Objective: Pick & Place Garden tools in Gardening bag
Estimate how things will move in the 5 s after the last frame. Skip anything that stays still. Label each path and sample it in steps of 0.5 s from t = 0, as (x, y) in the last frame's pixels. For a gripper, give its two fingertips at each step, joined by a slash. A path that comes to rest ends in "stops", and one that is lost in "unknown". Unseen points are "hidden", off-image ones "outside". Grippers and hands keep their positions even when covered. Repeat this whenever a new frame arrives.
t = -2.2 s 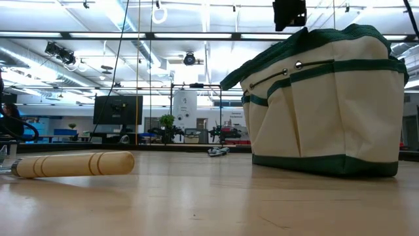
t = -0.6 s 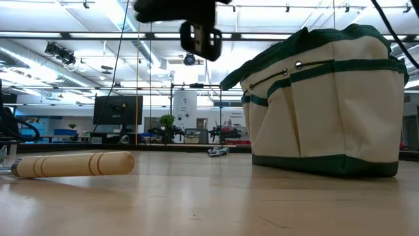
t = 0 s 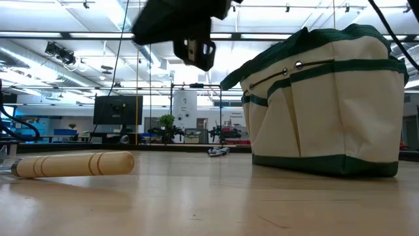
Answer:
hand rake with wooden handle: (60, 165) (60, 165) (60, 165) (60, 165) (60, 165) (60, 165) (57, 167) (57, 152) (95, 77) (185, 26) (220, 12)
robot's left gripper: outside outside outside (84, 108)/(45, 113) (82, 147)/(37, 154) (91, 164)/(50, 174) (78, 179)/(44, 188) (71, 178)/(58, 182) (121, 80)/(114, 78) (202, 32)/(201, 29) (234, 29)/(234, 24)
robot's right gripper: (142, 32)/(143, 37) outside outside outside outside outside outside outside outside outside outside

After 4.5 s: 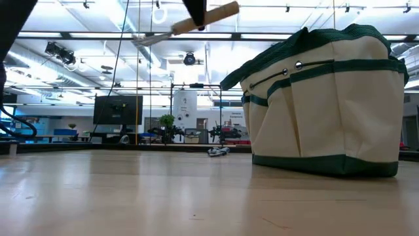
hand rake with wooden handle: (185, 26) (220, 12) (252, 2) (272, 7) (267, 6) (261, 2) (260, 3) (261, 3) (263, 4) (268, 8) (274, 12)
robot's left gripper: (202, 32)/(201, 29) (234, 29)/(234, 24) outside outside outside outside outside outside outside outside outside

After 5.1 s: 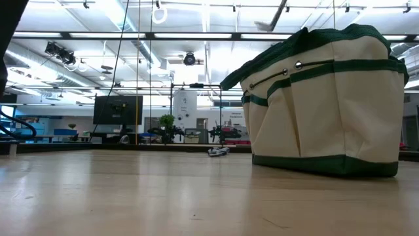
hand rake with wooden handle: (275, 13) (276, 28) (277, 43) (276, 56) hidden hidden hidden hidden hidden hidden hidden
robot's right gripper: outside outside (287, 5)/(290, 9) (287, 8)/(291, 15) outside/(289, 4) (298, 20)/(299, 23) (293, 33)/(295, 36) (286, 52)/(287, 55) (265, 75)/(266, 76) (253, 93)/(256, 95) (232, 101)/(237, 104)

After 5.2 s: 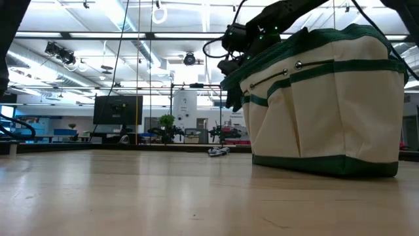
pruning shears with green handles: (219, 151) (219, 151) (219, 151) (218, 151) (216, 151) (212, 151) stops
robot's right gripper: (228, 107)/(235, 110) (219, 124)/(228, 128) (220, 133)/(230, 136) (220, 140)/(230, 144) (217, 150)/(227, 153) (213, 145)/(219, 148) (213, 149)/(221, 152) (214, 150)/(222, 152) (210, 140)/(217, 143) (209, 141)/(215, 144) (212, 145)/(218, 148)

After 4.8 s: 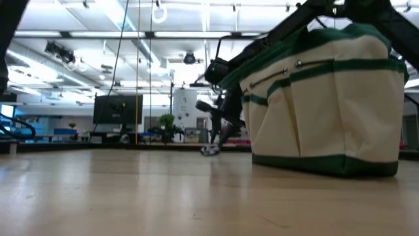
robot's left gripper: outside outside outside outside outside (204, 4)/outside (183, 32)/(193, 28) (190, 74)/(200, 72) (197, 105)/(208, 103) (200, 125)/(210, 124) (203, 134)/(214, 132)
robot's right gripper: (212, 144)/(219, 147) (212, 147)/(218, 150) (213, 148)/(217, 150) (214, 154)/(214, 154) (219, 107)/(222, 108) (235, 69)/(244, 77) (253, 30)/(259, 39) (261, 13)/(266, 24) stops

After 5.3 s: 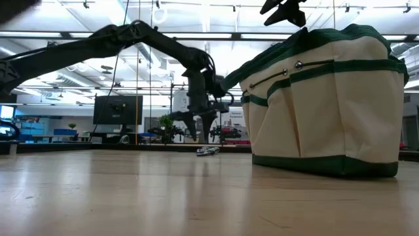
pruning shears with green handles: (208, 151) (208, 151) (208, 151) (208, 151) (209, 151) (211, 150) (205, 149) (198, 149) (200, 149) (203, 149) (204, 149)
robot's left gripper: (196, 141)/(207, 139) (198, 146)/(209, 145) (199, 151)/(210, 148) (195, 152)/(206, 149) (200, 151)/(208, 149) (205, 150)/(207, 149) (197, 152)/(197, 152) (192, 151)/(192, 151) (197, 148)/(198, 148) (203, 144)/(203, 144) (195, 135)/(195, 134)

